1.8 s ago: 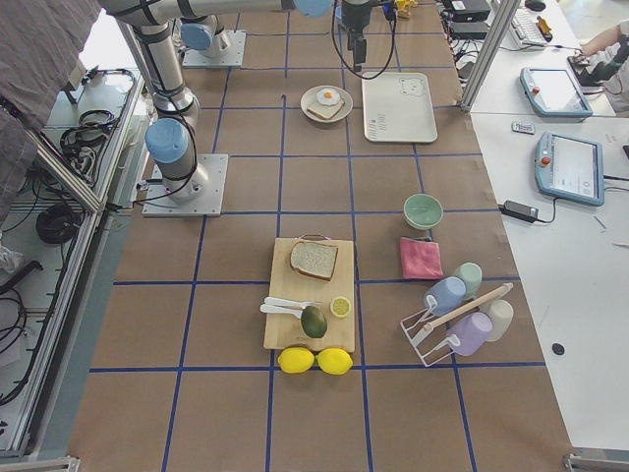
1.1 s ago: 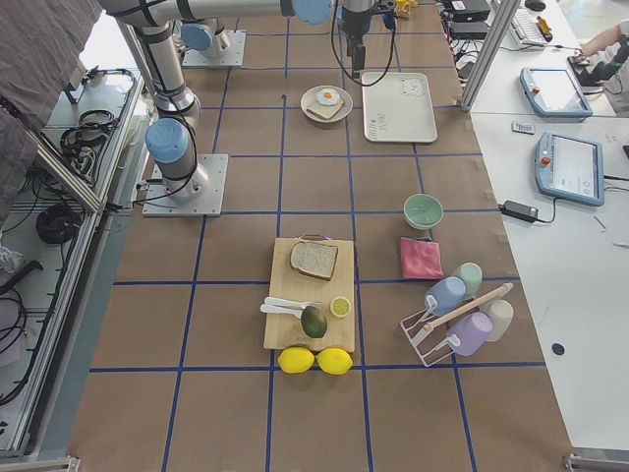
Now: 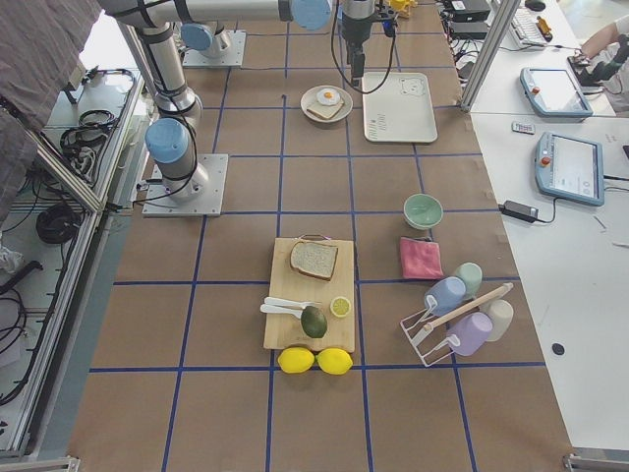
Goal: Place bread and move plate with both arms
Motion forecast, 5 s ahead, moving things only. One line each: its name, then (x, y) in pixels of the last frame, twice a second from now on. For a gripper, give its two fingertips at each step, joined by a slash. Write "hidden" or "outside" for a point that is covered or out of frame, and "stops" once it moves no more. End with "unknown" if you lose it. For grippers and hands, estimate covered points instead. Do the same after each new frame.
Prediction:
robot's right gripper: (351, 65)/(355, 85) (351, 65)/(354, 85) (351, 63)/(354, 83) (347, 63)/(349, 84) (347, 63)/(348, 83) (348, 71)/(349, 91) (346, 87)/(346, 108) (348, 134)/(348, 156) (325, 204)/(322, 226) (313, 231)/(311, 248) (313, 240)/(312, 251)

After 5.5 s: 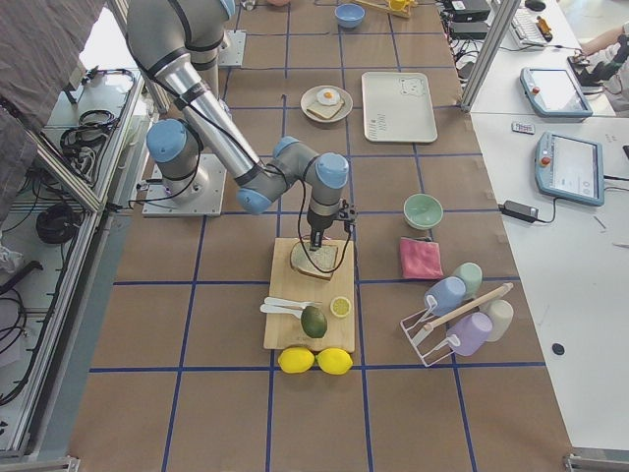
bread slice with brown crust: (313, 260) (314, 260) (315, 259) (323, 234) (342, 170) (339, 117) (331, 97) (324, 93) stops
robot's right gripper: (314, 242)/(313, 251) (313, 245)/(313, 247) (313, 244)/(313, 245) (321, 219)/(321, 220) (342, 156)/(342, 157) (340, 98)/(340, 99) (327, 78)/(327, 78) (322, 78)/(322, 79) (319, 83)/(319, 84) (321, 81)/(321, 83) (327, 74)/(326, 83)

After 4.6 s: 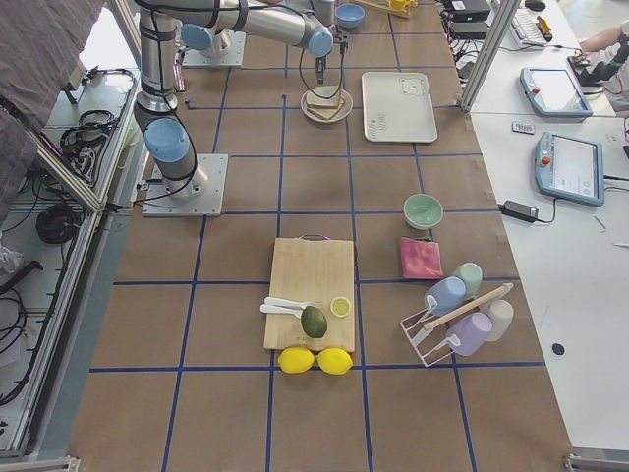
bread slice with brown crust: (323, 96) (323, 97) (323, 97) (323, 97) (323, 97) (323, 97) (325, 96) (330, 93) (335, 91) (347, 85) (371, 82)
round cream plate: (326, 104) (326, 104) (326, 104) (326, 104) (326, 104) (326, 104) (328, 103) (333, 100) (338, 97) (350, 91) (375, 88)
bread slice with fried egg: (325, 105) (325, 105) (325, 105) (325, 105) (325, 105) (325, 105) (327, 104) (332, 101) (337, 98) (349, 93) (373, 90)
robot's left gripper: outside outside outside/(337, 7) (333, 38)/(339, 49) (328, 65)/(334, 75) (323, 75)/(327, 85) (320, 82)/(323, 89) (320, 86)/(321, 88) (325, 83)/(326, 83) (341, 74)/(341, 74) (372, 71)/(372, 71)
robot's right gripper: (321, 80)/(321, 83) (334, 74)/(333, 84) (356, 80)/(357, 97) (354, 63)/(358, 82) (351, 57)/(357, 75) (350, 61)/(357, 79) stops

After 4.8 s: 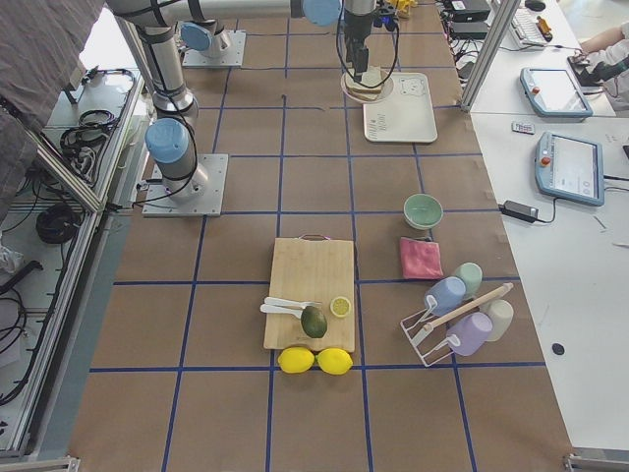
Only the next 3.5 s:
bread slice with brown crust: (364, 79) (381, 87) (398, 94) stops
round cream plate: (368, 85) (386, 92) (403, 99) stops
bread slice with fried egg: (366, 87) (383, 94) (400, 101) stops
robot's left gripper: (357, 70)/(358, 70) (387, 76)/(388, 76) (391, 83)/(392, 83) (381, 64)/(388, 69) (353, 16)/(359, 27) outside outside outside

